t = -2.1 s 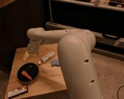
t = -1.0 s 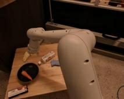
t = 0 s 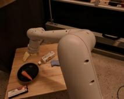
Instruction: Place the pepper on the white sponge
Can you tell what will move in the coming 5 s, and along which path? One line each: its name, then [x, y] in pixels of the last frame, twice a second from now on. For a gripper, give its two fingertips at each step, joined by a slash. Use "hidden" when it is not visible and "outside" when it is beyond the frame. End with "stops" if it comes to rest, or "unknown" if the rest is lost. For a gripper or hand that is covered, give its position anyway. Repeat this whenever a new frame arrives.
robot's right gripper: [24, 61]/[36, 56] [24, 61]/[36, 56] [23, 63]/[35, 55] [23, 66]/[34, 56] [23, 66]/[34, 57] [22, 70]/[32, 60] [23, 73]/[33, 64] [24, 75]/[33, 66] [22, 77]/[31, 69] [20, 78]/[29, 70] [20, 79]/[29, 70]

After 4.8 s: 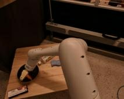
robot's right gripper: [21, 79]/[29, 70] [20, 79]/[28, 70] [21, 79]/[29, 69] [22, 77]/[28, 70] [22, 78]/[28, 71] [23, 79]/[28, 71] [22, 79]/[28, 72] [23, 79]/[27, 73] [24, 78]/[27, 73] [24, 78]/[28, 74] [25, 77]/[27, 74]

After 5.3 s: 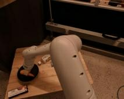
orange carrot: [26, 73] [28, 66] [36, 61] [45, 60] [52, 59] [56, 60] [58, 60] [57, 61] stops
robot's right gripper: [25, 74]/[26, 72] [26, 66]/[27, 64] [34, 61]/[36, 59] [44, 61]/[46, 59] [51, 59]/[53, 57] [55, 59]/[57, 57] [57, 59]/[59, 58] [56, 61]/[58, 60] stops

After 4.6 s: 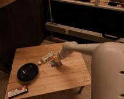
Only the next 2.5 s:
orange carrot: [57, 61] [57, 61] [57, 61] [58, 62] [57, 61] [59, 63]
robot's right gripper: [55, 60]/[57, 59] [55, 61]/[57, 60] [55, 61]/[57, 60] [55, 62]/[59, 60] [52, 62]/[60, 58] [52, 62]/[60, 58]

